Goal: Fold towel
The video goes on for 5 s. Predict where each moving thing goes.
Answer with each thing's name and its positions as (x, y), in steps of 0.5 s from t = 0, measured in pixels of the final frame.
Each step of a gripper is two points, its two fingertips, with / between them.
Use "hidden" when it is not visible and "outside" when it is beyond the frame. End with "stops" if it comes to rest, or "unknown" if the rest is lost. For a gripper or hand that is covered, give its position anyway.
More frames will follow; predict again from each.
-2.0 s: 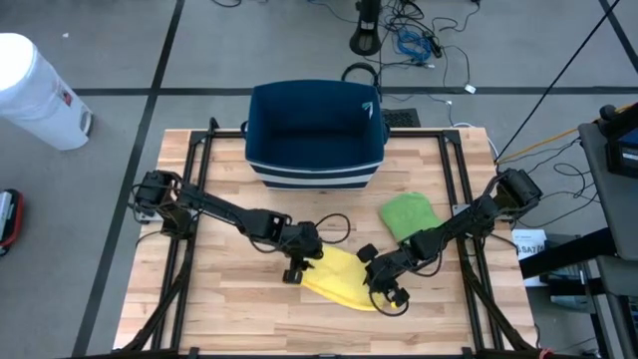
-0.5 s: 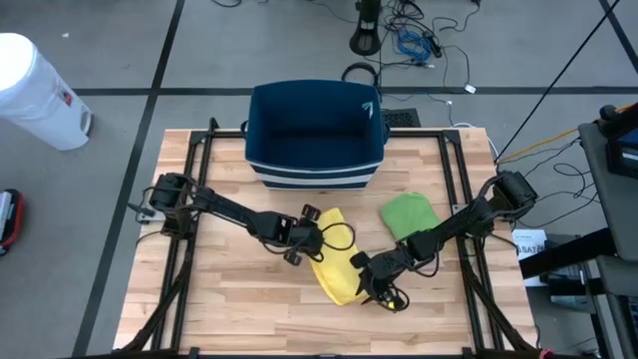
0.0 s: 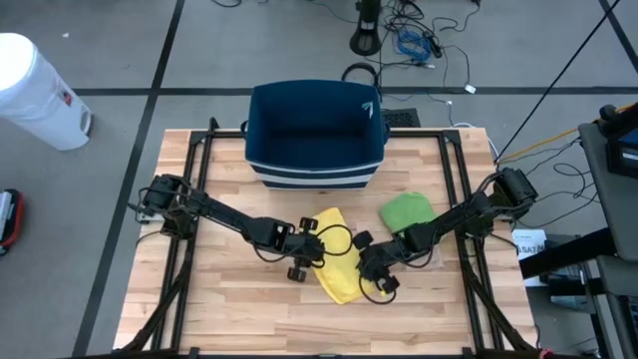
robot's left gripper: (320, 249)/(317, 258) (320, 239)/(318, 248) (318, 240)/(317, 249) (314, 238)/(313, 247) (319, 234)/(318, 242) (325, 230)/(324, 239) (323, 258)/(320, 268) (320, 275)/(317, 284) (323, 270)/(320, 280) (325, 266)/(321, 275) (321, 253)/(317, 261)
robot's right gripper: (361, 275)/(357, 269) (356, 281)/(353, 273) (359, 284)/(355, 277) (363, 282)/(358, 276) (348, 288)/(344, 281) (351, 284)/(347, 277) (357, 306)/(351, 299) (357, 308)/(349, 297) (356, 307)/(349, 299) (354, 307)/(347, 299) (349, 302)/(348, 301)

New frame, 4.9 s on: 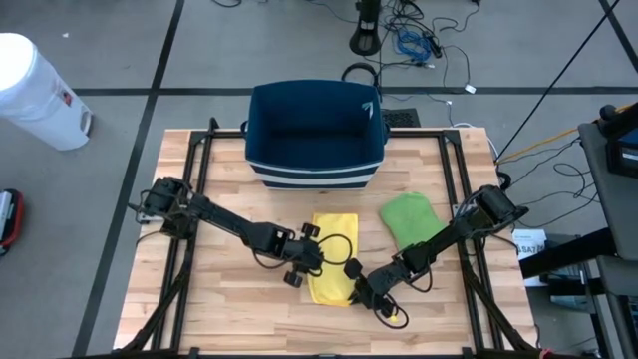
robot's left gripper: (319, 255)/(316, 263) (322, 247)/(319, 256) (322, 259)/(319, 267) (322, 265)/(318, 273) (323, 263)/(319, 272) (323, 263)/(319, 271) (323, 263)/(319, 271) (324, 259)/(320, 268) (314, 227)/(312, 236) (330, 263)/(326, 273) (330, 250)/(328, 259)
robot's right gripper: (349, 302)/(348, 300) (348, 304)/(348, 304) (348, 292)/(348, 292) (348, 250)/(348, 250) (352, 238)/(352, 237) (353, 233)/(355, 223) (349, 267)/(348, 258) (346, 267)/(345, 258) (348, 268)/(347, 259) (344, 263)/(344, 254) (344, 263)/(344, 254)

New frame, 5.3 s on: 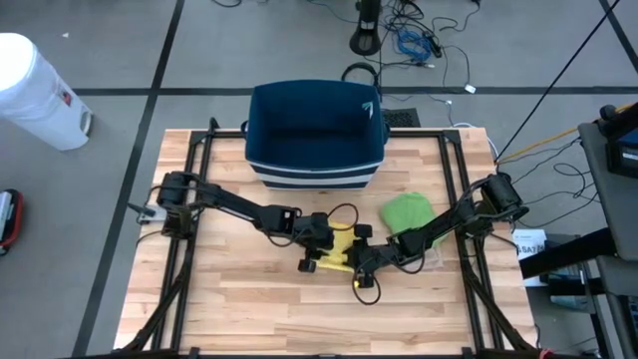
yellow towel: (338, 246) (338, 247) (337, 248) (337, 248) (338, 248) (339, 248) (356, 226) (376, 199) (394, 201) (404, 209) (406, 218)
robot's right gripper: (344, 263)/(344, 254) (343, 262)/(342, 253) (348, 272)/(346, 263) (352, 270)/(348, 255) (352, 268)/(349, 257) (355, 264)/(355, 264) (370, 233)/(370, 233) (389, 200)/(389, 200) (417, 188)/(417, 188) (414, 215)/(414, 215) (415, 245)/(415, 238)

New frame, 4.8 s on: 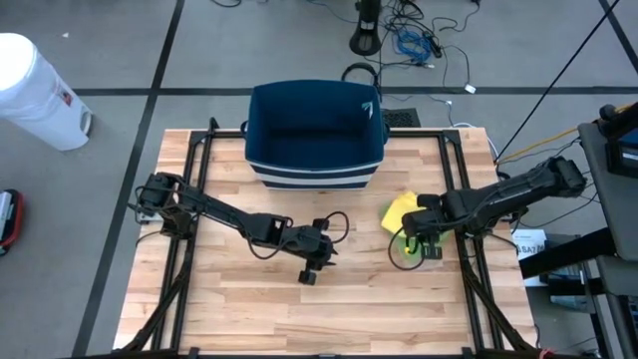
yellow towel: (407, 216) (405, 219) (405, 220) (405, 220) (405, 220) (407, 220) (393, 235) (375, 254) (371, 260) stops
green towel: (415, 224) (413, 224) (412, 223) (412, 223) (412, 223) (412, 223) (395, 235) (374, 250) (369, 255) stops
robot's right gripper: (420, 235)/(419, 231) (412, 251)/(411, 240) (401, 253)/(401, 241) (398, 248)/(399, 236) (395, 248)/(398, 236) (400, 240)/(401, 235) (400, 238)/(400, 238) (373, 272)/(373, 271) (375, 283)/(372, 280) (378, 296)/(368, 280) (398, 283)/(395, 268)

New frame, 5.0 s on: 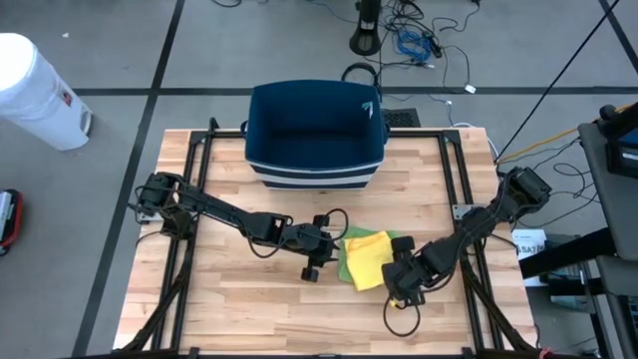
yellow towel: (370, 260) (362, 260) (355, 256) (347, 251) (344, 250) (337, 246) (336, 243) (336, 237) (342, 233) stops
green towel: (369, 255) (362, 256) (354, 254) (346, 249) (342, 248) (338, 246) (336, 243) (335, 241) (339, 240) (340, 239) (342, 236)
robot's left gripper: (340, 249)/(338, 259) (340, 250)/(338, 260) (340, 250)/(338, 260) (339, 253)/(337, 263) (340, 261)/(337, 271) (345, 259)/(344, 269) (351, 247)/(351, 266) (350, 240)/(354, 258) (349, 234)/(353, 252) (339, 240)/(341, 257) (335, 241)/(336, 247)
robot's right gripper: (398, 283)/(395, 268) (397, 282)/(393, 268) (376, 267)/(371, 256) (373, 263)/(369, 253) (371, 259)/(370, 258) (360, 252)/(360, 252) (358, 244)/(358, 244) (355, 240)/(355, 240) (357, 235)/(357, 235) (358, 232)/(358, 232) (361, 231)/(361, 231)

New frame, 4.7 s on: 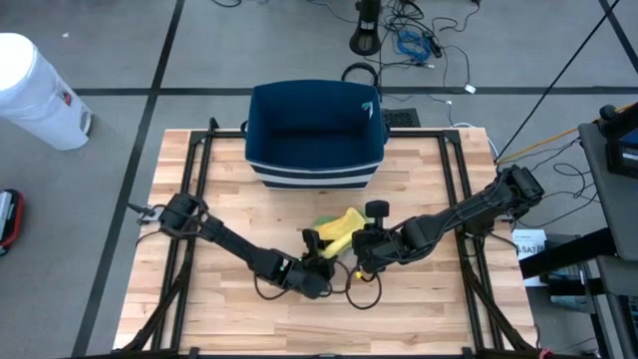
yellow towel: (341, 232) (345, 230) (356, 220) (361, 224) (364, 233) (363, 238) (361, 242) (360, 237) (355, 233) (349, 230) (349, 230)
green towel: (340, 238) (344, 235) (356, 226) (361, 229) (364, 236) (363, 237) (360, 236) (359, 232) (354, 230) (348, 229) (348, 229)
pale pink towel: (348, 251) (350, 250) (359, 249) (365, 251) (369, 254) hidden hidden hidden hidden hidden hidden
robot's left gripper: (336, 240)/(339, 255) (335, 238)/(335, 239) (342, 215)/(342, 215) (356, 203)/(356, 204) (356, 219)/(356, 219) (342, 230)/(341, 232) (339, 241)/(338, 242) (347, 238)/(346, 239) (343, 246)/(343, 247) (341, 248)/(338, 255) (341, 248)/(337, 261)
robot's right gripper: (359, 231)/(359, 231) (365, 230)/(365, 230) (378, 223)/(378, 223) (393, 217)/(393, 217) (390, 249)/(390, 249) (384, 274)/(384, 273) (375, 276)/(373, 266) (368, 268)/(365, 254) (367, 258)/(365, 245) (365, 242)/(365, 240) (366, 244)/(366, 244)

